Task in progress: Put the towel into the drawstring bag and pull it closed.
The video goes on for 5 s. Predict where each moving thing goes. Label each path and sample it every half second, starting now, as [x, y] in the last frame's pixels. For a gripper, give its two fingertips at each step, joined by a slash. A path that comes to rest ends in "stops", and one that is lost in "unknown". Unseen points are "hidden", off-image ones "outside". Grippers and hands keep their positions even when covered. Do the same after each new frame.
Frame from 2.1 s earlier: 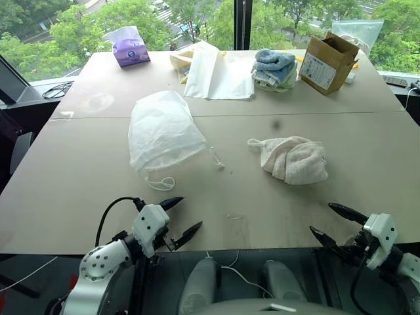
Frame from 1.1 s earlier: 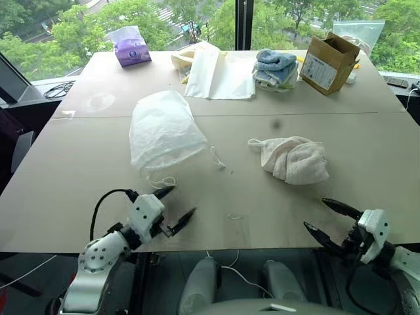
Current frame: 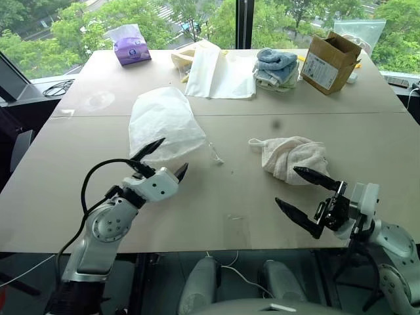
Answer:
white drawstring bag: [165, 127] [168, 123] [173, 120] [179, 117] [181, 117] [184, 117] [186, 116] [188, 115] [192, 113] [199, 114] [198, 115]
beige towel: [293, 159] [293, 159] [293, 159] [292, 159] [280, 155] [272, 152] [272, 149] [273, 143] [264, 135] [241, 143] [232, 140]
left gripper: [165, 137]/[188, 163] [151, 124]/[168, 140] [153, 113]/[162, 121] [159, 107]/[162, 109] [162, 109]/[165, 111] [165, 110]/[169, 113] [169, 110]/[172, 112] [174, 108]/[177, 111] [185, 106]/[187, 108] [206, 107]/[209, 109] [213, 109]/[215, 111]
right gripper: [293, 168]/[275, 198] [308, 167]/[289, 185] [327, 166]/[307, 170] [316, 156]/[311, 156] [295, 148]/[277, 156] [288, 145]/[263, 160] [283, 147]/[266, 158] [276, 147]/[270, 151] [263, 136]/[257, 139] [237, 146]/[232, 149] [228, 138]/[222, 140]

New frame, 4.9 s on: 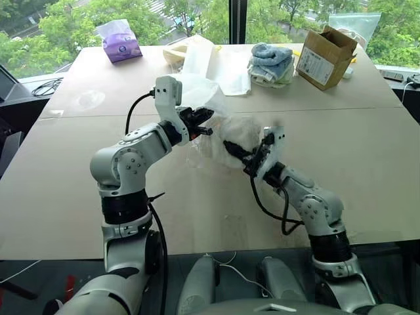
white drawstring bag: [198, 114] [195, 116] [190, 108] [194, 99] [215, 103] [229, 105] [230, 101] [230, 104] [232, 116] [234, 127] [244, 124]
beige towel: [232, 141] [232, 136] [221, 140] [218, 130] hidden hidden hidden hidden hidden [238, 133] [245, 127]
left gripper: [212, 110]/[215, 112] [215, 109]/[218, 111] [217, 113]/[220, 115] [219, 114]/[221, 116] [226, 115]/[228, 117] [239, 124]/[241, 126] [241, 127]/[243, 130] [238, 120]/[240, 122] [234, 116]/[235, 118] [229, 112]/[231, 114] [236, 106]/[238, 108]
right gripper: [228, 139]/[223, 141] [225, 135]/[220, 137] [214, 139]/[208, 143] [214, 128]/[209, 131] [231, 118]/[227, 120] [242, 113]/[238, 116] [241, 114]/[237, 117] [242, 118]/[236, 123] [245, 127]/[234, 136] [247, 136]/[232, 149] [305, 133]/[287, 142]

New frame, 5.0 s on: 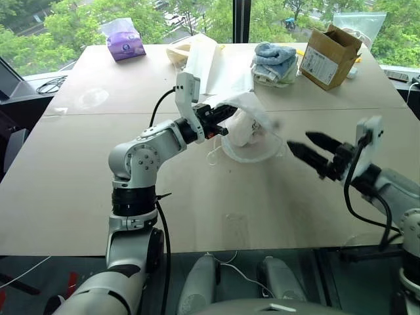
white drawstring bag: [244, 124] [244, 123] [243, 123] [243, 109] [259, 105] [259, 108] [254, 110] [253, 107] [251, 99] [248, 92] [245, 93]
beige towel: [245, 127] [244, 127] [243, 126] [247, 118] [259, 111] [259, 112] [257, 114] [257, 114] hidden hidden hidden
left gripper: [236, 106]/[238, 108] [236, 106]/[238, 108] [234, 106]/[236, 108] [230, 108]/[232, 110] [252, 81]/[266, 92] [241, 109]/[260, 128] [237, 148]/[250, 167] [230, 143]/[241, 158] [186, 116]/[194, 126] [142, 89]/[147, 93] [109, 72]/[112, 73]
right gripper: [305, 133]/[287, 142] [296, 145]/[274, 161] [290, 137]/[286, 140] [311, 98]/[307, 101] [308, 80]/[304, 82] [309, 75]/[305, 77] [310, 75]/[306, 77] [320, 74]/[316, 76] [345, 73]/[342, 74] [370, 72]/[367, 73] [394, 71]/[391, 72]

